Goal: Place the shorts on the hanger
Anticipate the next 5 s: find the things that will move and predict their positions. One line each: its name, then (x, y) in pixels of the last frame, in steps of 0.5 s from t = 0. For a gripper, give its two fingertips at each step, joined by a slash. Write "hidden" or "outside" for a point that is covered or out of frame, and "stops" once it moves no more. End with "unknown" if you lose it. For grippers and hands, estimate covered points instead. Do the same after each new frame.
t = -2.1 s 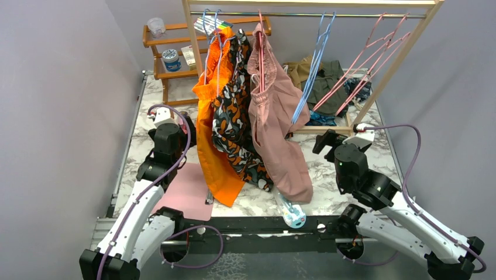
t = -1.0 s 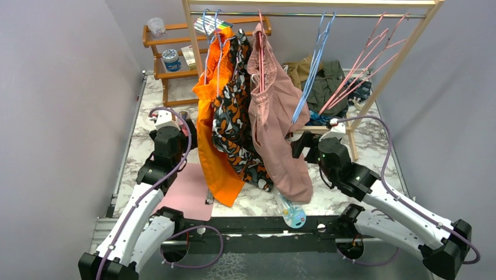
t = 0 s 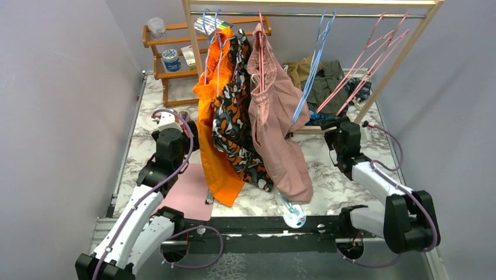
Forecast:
blue leaf-print shorts: (319, 118) (319, 118) (319, 118) (319, 118) (319, 118) (319, 116) (318, 110) (318, 114) (317, 122) (317, 128) (314, 132)
wooden clothes rack: (298, 66) (298, 66) (298, 66) (298, 66) (298, 66) (298, 66) (298, 66) (299, 66) (299, 68) (300, 75) (301, 78)
olive green shorts: (327, 89) (327, 89) (327, 89) (327, 89) (327, 89) (327, 89) (328, 90) (328, 92) (328, 95) (328, 103) (328, 107)
robot's right gripper: (322, 121)/(326, 133) (318, 109)/(321, 120) (314, 110)/(317, 118) (312, 111)/(315, 119) (312, 114)/(314, 118) (313, 109)/(313, 109) (316, 107)/(316, 107) (319, 124)/(319, 125) (317, 139)/(317, 139) (328, 136)/(329, 136) (323, 142)/(323, 142)

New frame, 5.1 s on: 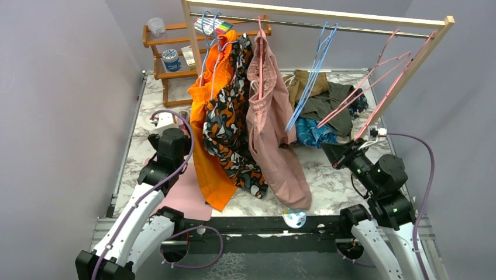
blue leaf-print shorts: (314, 133) (314, 134) (312, 134) (312, 134) (311, 134) (309, 134) (298, 137) (289, 142) (299, 166) (290, 188) (285, 190)
wooden clothes rack: (301, 78) (301, 78) (301, 78) (300, 78) (299, 78) (295, 79) (283, 82) (272, 81) (272, 81) (276, 86) (278, 86)
dusty pink shorts: (274, 126) (274, 126) (274, 126) (274, 126) (274, 126) (271, 127) (260, 129) (248, 130) stops
orange shorts: (212, 123) (212, 123) (212, 123) (212, 123) (211, 123) (207, 123) (195, 125) (188, 126) stops
camouflage shorts: (233, 123) (233, 123) (233, 123) (233, 123) (232, 123) (228, 124) (215, 126) (204, 127) (202, 127) (205, 127) (207, 128)
olive green shorts: (328, 108) (328, 108) (328, 108) (328, 108) (328, 108) (327, 109) (320, 114) (311, 117) (310, 118) (308, 121) (306, 123)
robot's left gripper: (170, 142)/(193, 134) (136, 113)/(164, 100) (162, 51)/(191, 51) (168, 38)/(194, 40) (178, 35)/(195, 37) (188, 37)/(192, 38) (169, 40)/(173, 40) (157, 43)/(161, 42) (157, 44)/(161, 43) (149, 53)/(165, 49) (144, 84)/(173, 75)
robot's right gripper: (321, 143)/(321, 143) (316, 146)/(316, 146) (309, 147)/(309, 147) (307, 148)/(307, 148) (307, 149)/(307, 149) (306, 148)/(307, 148) (292, 151)/(292, 151) (282, 155)/(282, 155) (328, 144)/(328, 144) (300, 158)/(300, 157) (282, 171)/(284, 163)

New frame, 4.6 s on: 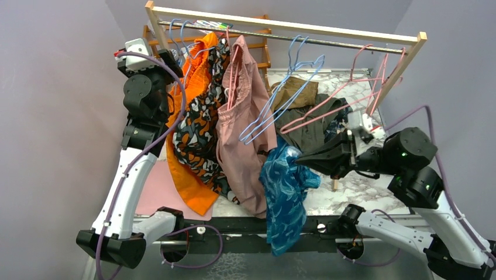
dusty pink shorts: (246, 128) (246, 126) (246, 124) (246, 122) stops
robot's left gripper: (144, 58)/(169, 51) (146, 93)/(174, 85) (145, 112)/(172, 103) (144, 118)/(171, 109) (145, 123)/(172, 114) (148, 128)/(174, 120) (151, 132)/(177, 123) (154, 133)/(179, 126) (155, 134)/(180, 126) stops
robot's right gripper: (295, 159)/(295, 159) (282, 175)/(285, 160) (298, 159)/(302, 137) (306, 146)/(316, 128) (292, 170)/(301, 160) (287, 172)/(298, 169) (293, 170)/(305, 172) (299, 165)/(312, 171) (314, 153)/(326, 162) (311, 151)/(320, 160) (308, 141)/(315, 148)

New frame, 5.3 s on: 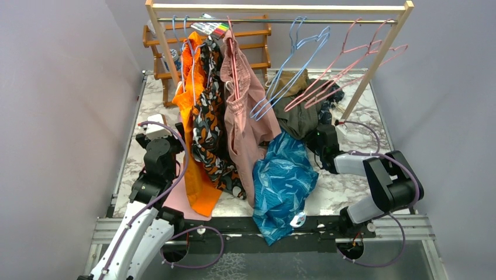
blue leaf-print shorts: (283, 184) (283, 180) (282, 177) (282, 176) (282, 176) (281, 176) (280, 173) (280, 168) (279, 163) stops
wooden clothes rack: (273, 74) (269, 69) (266, 65) (265, 64) (265, 64) (265, 64) (264, 62) (262, 58) (260, 54) stops
dusty pink shorts: (247, 117) (246, 113) (245, 111) (245, 111) (245, 111) (245, 111) (244, 109) (243, 106) (242, 103) stops
orange shorts: (195, 126) (195, 125) (193, 124) (193, 124) (193, 124) (193, 124) (193, 122) (193, 119) (193, 116) stops
camouflage shorts: (215, 125) (215, 123) (215, 122) (215, 121) (215, 121) (215, 121) (214, 120) (213, 117) (213, 113) stops
olive green shorts: (298, 111) (296, 105) (294, 101) (293, 100) (293, 100) (293, 100) (292, 98) (291, 96) (290, 93) (288, 91) (287, 90)
robot's left gripper: (159, 134)/(184, 128) (158, 135)/(184, 128) (156, 136)/(181, 128) (145, 143)/(168, 130) (149, 137)/(174, 127) (157, 129)/(181, 121) (164, 121)/(181, 116) (166, 118)/(181, 112) (170, 117)/(184, 112) (172, 117)/(185, 112) (167, 118)/(186, 110)
robot's right gripper: (303, 135)/(310, 142) (297, 129)/(304, 135) (293, 127)/(303, 135) (304, 134)/(317, 142) (301, 160)/(314, 166) (292, 149)/(301, 157) (285, 132)/(292, 140) (279, 125)/(286, 132) (276, 120)/(283, 127) (273, 116)/(280, 122) (273, 117)/(281, 123)

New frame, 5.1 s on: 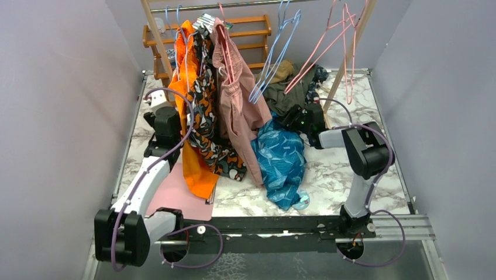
blue leaf-print shorts: (279, 160) (280, 162) (281, 162) (280, 162) (280, 162) (280, 162) (280, 162) (283, 161) (287, 167) (281, 179) (271, 195)
robot's left gripper: (163, 118)/(184, 109) (144, 135)/(166, 120) (132, 152)/(153, 134) (137, 137)/(163, 124) (158, 125)/(184, 120) (168, 144)/(193, 144) (161, 143)/(186, 144) (160, 143)/(186, 144) (160, 142)/(186, 144) stops
robot's right gripper: (275, 120)/(283, 127) (286, 128)/(296, 136) (304, 143)/(316, 150) (300, 162)/(311, 163) (280, 180)/(293, 176) (268, 176)/(281, 171) (272, 180)/(278, 178) (281, 143)/(281, 143) (290, 149)/(290, 149) (263, 189)/(263, 188) (259, 186)/(265, 174)

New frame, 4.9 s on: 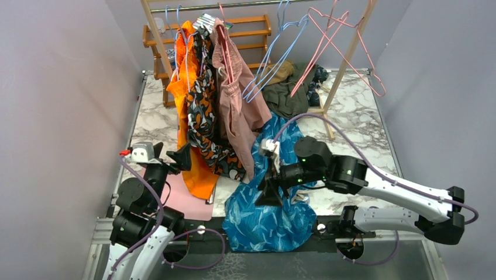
robot's left gripper: (163, 142)/(189, 142) (170, 138)/(195, 138) (173, 140)/(198, 138) (174, 141)/(198, 139) (172, 141)/(196, 138) (167, 130)/(192, 128) (164, 126)/(190, 123) (159, 118)/(186, 116) (148, 93)/(176, 95) (160, 83)/(187, 92) (188, 68)/(207, 95)
robot's right gripper: (255, 202)/(257, 189) (281, 171)/(296, 167) (303, 167)/(317, 172) (302, 176)/(313, 182) (302, 154)/(302, 154) (298, 160)/(316, 166) (308, 166)/(322, 175) (306, 174)/(307, 174) (299, 151)/(299, 151) (302, 161)/(302, 161) (310, 152)/(310, 152)

